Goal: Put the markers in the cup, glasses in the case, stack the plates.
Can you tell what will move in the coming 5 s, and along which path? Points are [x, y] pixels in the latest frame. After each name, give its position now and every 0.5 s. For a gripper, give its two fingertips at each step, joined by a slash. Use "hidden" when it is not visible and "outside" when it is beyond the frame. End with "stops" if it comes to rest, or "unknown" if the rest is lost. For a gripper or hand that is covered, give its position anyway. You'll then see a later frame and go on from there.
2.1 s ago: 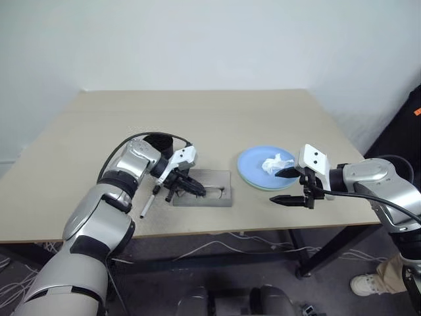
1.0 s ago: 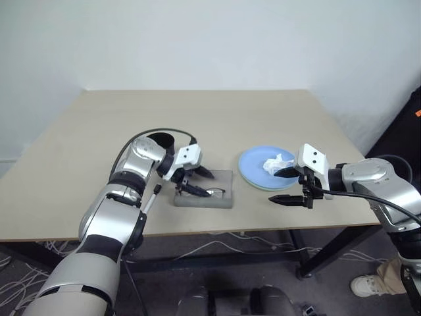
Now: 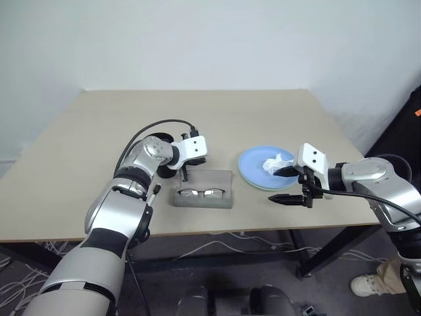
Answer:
grey glasses case: [203, 189] [203, 197] [203, 204] [203, 204] [203, 204] [203, 204] [202, 204] [198, 203] [195, 206] stops
white marker with black cap: [150, 201] [150, 201] [150, 201] [150, 201] [150, 201] [150, 201] [151, 201] [158, 193] [167, 157] [137, 112] [143, 132]
left gripper: [206, 159]/[206, 162] [209, 179]/[209, 182] [211, 185]/[211, 188] [212, 167]/[215, 171] [183, 172]/[191, 176] [164, 186]/[172, 188] [156, 198]/[163, 201] [158, 191]/[162, 193] [168, 154]/[173, 157] [135, 111]/[141, 113] [140, 126]/[149, 129]

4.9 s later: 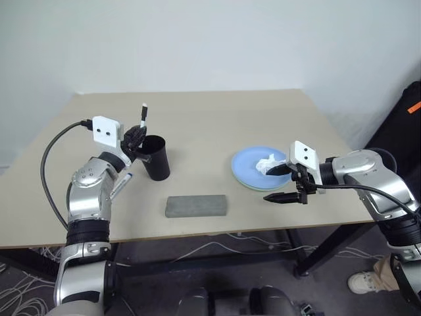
white marker with black cap: [142, 128] [146, 151] [145, 160] [147, 160] [147, 160] [146, 160] [145, 161] [147, 158] [141, 161] hidden hidden
white marker with blue cap: [114, 192] [114, 192] [114, 192] [114, 192] [114, 192] [114, 193] [114, 193] [97, 158] [137, 109] [145, 123] [147, 133]
left gripper: [140, 126]/[146, 128] [138, 127]/[159, 134] [108, 119]/[132, 130] [100, 164]/[121, 169] [106, 179]/[123, 183] [112, 181]/[125, 185] [118, 183]/[126, 187] [100, 149]/[105, 151] [135, 98]/[142, 99] [144, 111]/[151, 114] [146, 122]/[154, 125]
right gripper: [266, 173]/[263, 198] [265, 173]/[262, 198] [265, 173]/[262, 198] [265, 174]/[262, 198] [265, 174]/[262, 198] [264, 174]/[261, 198] [264, 174]/[261, 197] [263, 172]/[260, 196] [264, 171]/[261, 196] [270, 166]/[266, 191] [277, 161]/[272, 184]

